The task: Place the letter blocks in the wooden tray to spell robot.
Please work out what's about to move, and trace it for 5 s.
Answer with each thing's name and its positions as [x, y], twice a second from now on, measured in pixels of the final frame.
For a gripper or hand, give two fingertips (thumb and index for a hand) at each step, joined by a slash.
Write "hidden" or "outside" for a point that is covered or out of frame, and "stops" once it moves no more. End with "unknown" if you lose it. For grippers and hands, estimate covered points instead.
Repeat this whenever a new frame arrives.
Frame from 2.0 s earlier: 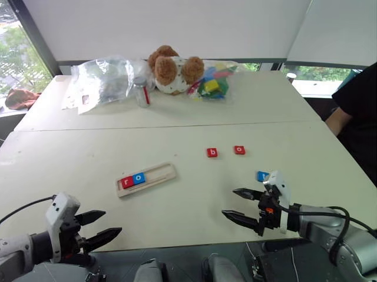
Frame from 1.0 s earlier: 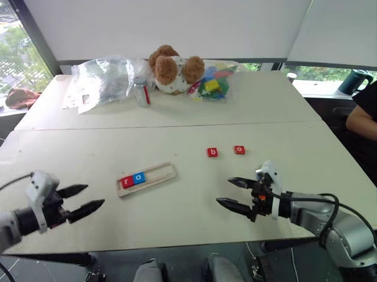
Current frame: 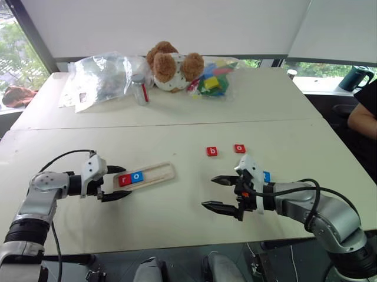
wooden tray: [144, 177] [151, 175] [180, 171] [186, 173] [185, 173] [181, 173] [182, 173] [182, 173] [184, 173] stops
red letter r block: [125, 180] [132, 177] [161, 170] [168, 171] [167, 171] [164, 171] [164, 171] [164, 171] [166, 171] stops
blue letter o block: [137, 177] [145, 174] [173, 169] [180, 171] [178, 171] [175, 171] [176, 171] [176, 170] [178, 171] stops
red letter b block: [211, 152] [212, 152] [215, 152] [213, 152] [212, 150] [208, 148] [237, 162] [232, 175] [234, 176] [237, 177] [225, 175]
left gripper: [127, 170]/[132, 192] [134, 170]/[138, 189] [163, 163]/[164, 183] [171, 164]/[170, 186] [145, 157]/[145, 183] [146, 150]/[151, 177] [166, 165]/[166, 196] [170, 167]/[169, 197] [167, 163]/[168, 192] [164, 158]/[167, 186] [157, 162]/[162, 188]
right gripper: [211, 180]/[201, 203] [216, 176]/[204, 198] [233, 158]/[216, 171] [229, 152]/[209, 162] [219, 148]/[200, 153] [213, 146]/[203, 149] [243, 160]/[231, 164] [240, 173]/[220, 176] [240, 167]/[227, 180] [239, 161]/[234, 184] [226, 165]/[222, 184]

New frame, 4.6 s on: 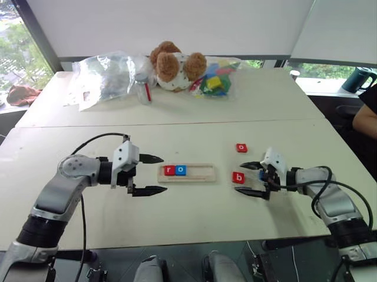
red letter r block: [170, 170] [169, 171] [168, 171] [167, 171] [165, 172] [163, 173] [162, 173] [160, 172] stops
blue letter o block: [181, 170] [180, 171] [179, 171] [179, 171] [176, 172] [174, 172] [173, 173] [171, 172] [170, 169] stops
red letter b block: [238, 177] [222, 175] [205, 172] [191, 170] [188, 171] [185, 172] [184, 172] [182, 172] [182, 169] stops
left gripper: [164, 161]/[168, 189] [155, 162]/[161, 188] [146, 163]/[153, 187] [139, 164]/[147, 186] [138, 162]/[147, 184] [138, 160]/[147, 181] [138, 158]/[148, 179] stops
right gripper: [239, 166]/[234, 188] [223, 165]/[219, 184] [207, 164]/[204, 179] [193, 163]/[193, 176] [190, 163]/[188, 176] [187, 164]/[185, 177] [186, 165]/[184, 178] [183, 164]/[182, 178] [181, 157]/[181, 176] [182, 152]/[184, 171] [181, 153]/[182, 173]

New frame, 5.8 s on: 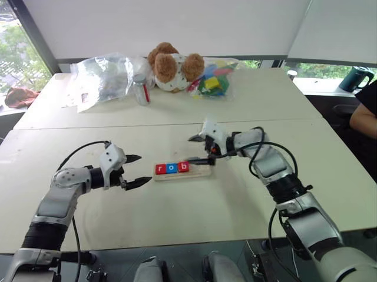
red letter o block: hidden [235, 147] [234, 146] [236, 149] [233, 164] [231, 169] [229, 170] [230, 170] [227, 170] [196, 161] [190, 164]
left gripper: [142, 157]/[153, 177] [165, 152]/[171, 178] [168, 155]/[175, 181] [166, 156]/[173, 180] [168, 157]/[174, 181] [168, 155]/[173, 179] [167, 153]/[172, 177] [161, 155]/[167, 180] [161, 156]/[167, 180] [145, 157]/[151, 180] [143, 162]/[150, 184]
right gripper: [188, 140]/[186, 161] [242, 137]/[225, 141] [244, 143]/[226, 145] [242, 148]/[230, 151] [239, 162]/[228, 164] [239, 159]/[229, 169] [236, 158]/[232, 182] [227, 158]/[229, 182] [227, 164]/[226, 177] [196, 155]/[196, 167] [189, 159]/[191, 171]

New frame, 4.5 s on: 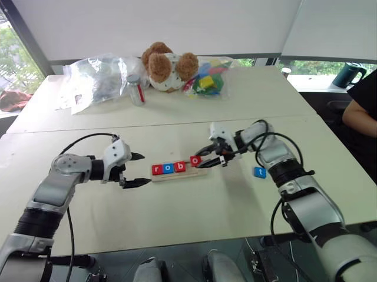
red letter o block: [196, 161] [190, 164] [186, 166] stops
blue letter t block: [260, 173] [257, 172] hidden hidden [261, 173] [258, 172] [258, 172] [244, 169] [227, 167] stops
left gripper: [145, 157]/[151, 180] [143, 162]/[150, 184] [147, 161]/[155, 184] [148, 160]/[157, 182] [162, 160]/[168, 186] [184, 164]/[188, 192] [186, 165]/[190, 193] [181, 162]/[186, 189] [175, 159]/[181, 185] [172, 158]/[179, 182] [166, 156]/[173, 180]
right gripper: [196, 155]/[196, 167] [189, 159]/[191, 171] [185, 160]/[186, 172] [184, 153]/[188, 176] [223, 122]/[209, 139] [258, 152]/[238, 156] [266, 167]/[244, 168] [251, 167]/[234, 169] [233, 165]/[221, 168] [239, 164]/[220, 166] [235, 158]/[226, 170]

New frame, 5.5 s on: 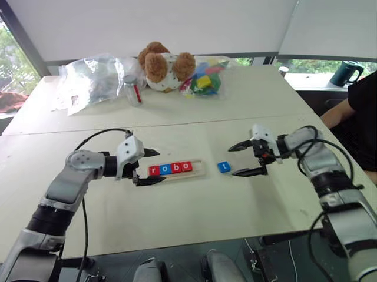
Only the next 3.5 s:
blue letter t block: [224, 167] [225, 169] [210, 158] [201, 160] [198, 162] [195, 164] stops
left gripper: [160, 154]/[166, 178] [153, 157]/[161, 180] [148, 157]/[156, 180] [144, 155]/[152, 177] [145, 155]/[154, 177] stops
right gripper: [227, 150]/[231, 175] [222, 161]/[225, 175] [208, 152]/[210, 164] [200, 154]/[201, 166] [197, 156]/[199, 168] [193, 155]/[196, 169] [192, 150]/[196, 169] [194, 143]/[200, 166]
hand on the left: outside outside outside [328, 124]/[322, 127] [332, 131]/[326, 131] [334, 131]/[329, 132] [334, 127]/[332, 131] [336, 125]/[336, 131]
hand on the right: outside outside outside [362, 98]/[361, 105] [364, 64]/[360, 70] [358, 47]/[351, 51] [351, 52]/[344, 51] [348, 54]/[341, 51]

